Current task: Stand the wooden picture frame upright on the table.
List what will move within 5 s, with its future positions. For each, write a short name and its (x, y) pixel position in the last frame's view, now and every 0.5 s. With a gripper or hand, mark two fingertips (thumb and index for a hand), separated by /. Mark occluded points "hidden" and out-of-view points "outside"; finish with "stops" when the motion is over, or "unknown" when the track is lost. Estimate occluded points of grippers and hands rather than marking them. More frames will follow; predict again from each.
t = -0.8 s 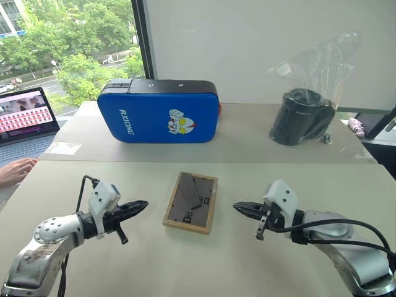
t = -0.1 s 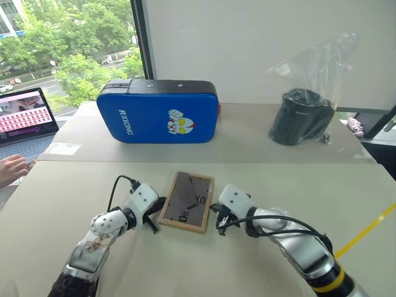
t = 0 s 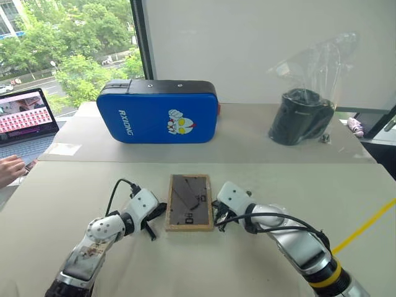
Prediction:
wooden picture frame: (189, 202) (184, 210) (186, 210) (187, 210) (191, 211) (191, 213) (190, 213) (190, 210) (190, 209) (190, 210) (192, 213)
left gripper: (167, 204)/(167, 206) (160, 213)/(160, 215) (162, 211)/(161, 218) (164, 208)/(162, 222) (168, 209)/(166, 223) (170, 211)/(167, 228) (176, 208)/(169, 231) (181, 212)/(176, 226) (183, 215)/(179, 225) (183, 216)/(180, 226) (186, 218)/(182, 229)
right gripper: (212, 203)/(212, 205) (207, 214)/(207, 216) (211, 213)/(211, 215) (215, 212)/(215, 214) (213, 217)/(213, 219) (214, 217)/(214, 219) (213, 218)/(213, 219) (214, 216)/(214, 218) (204, 196)/(202, 200) (189, 181)/(183, 191) (181, 191)/(174, 204)
human hand: (27, 171)/(24, 161) (11, 175)/(9, 166) (12, 175)/(10, 166) (14, 175)/(10, 166) (15, 176)/(11, 167) (11, 177)/(8, 170) (6, 178)/(3, 172) (4, 179)/(2, 175) outside outside outside

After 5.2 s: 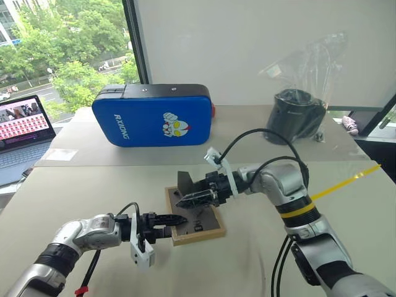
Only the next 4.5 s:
wooden picture frame: (194, 214) (196, 213) (195, 207) (194, 202) (196, 191) (221, 162) (217, 179) (216, 177) stops
left gripper: (187, 220)/(183, 230) (188, 219)/(184, 229) (187, 211)/(183, 223) (185, 202)/(183, 216) (180, 181)/(184, 203) (158, 175)/(171, 195) (160, 177)/(176, 196) (162, 177)/(178, 195) (162, 176)/(177, 194) (134, 183)/(155, 192)
right gripper: (180, 192)/(175, 205) (233, 186)/(225, 201) (216, 189)/(217, 218) (203, 192)/(208, 214) (207, 184)/(207, 199) (236, 165)/(233, 168) (232, 172)/(228, 178) (230, 170)/(226, 174) (236, 171)/(228, 183) (270, 187)/(250, 193)
human hand: outside outside outside outside outside outside (20, 173)/(19, 164) (32, 171)/(38, 164) stops

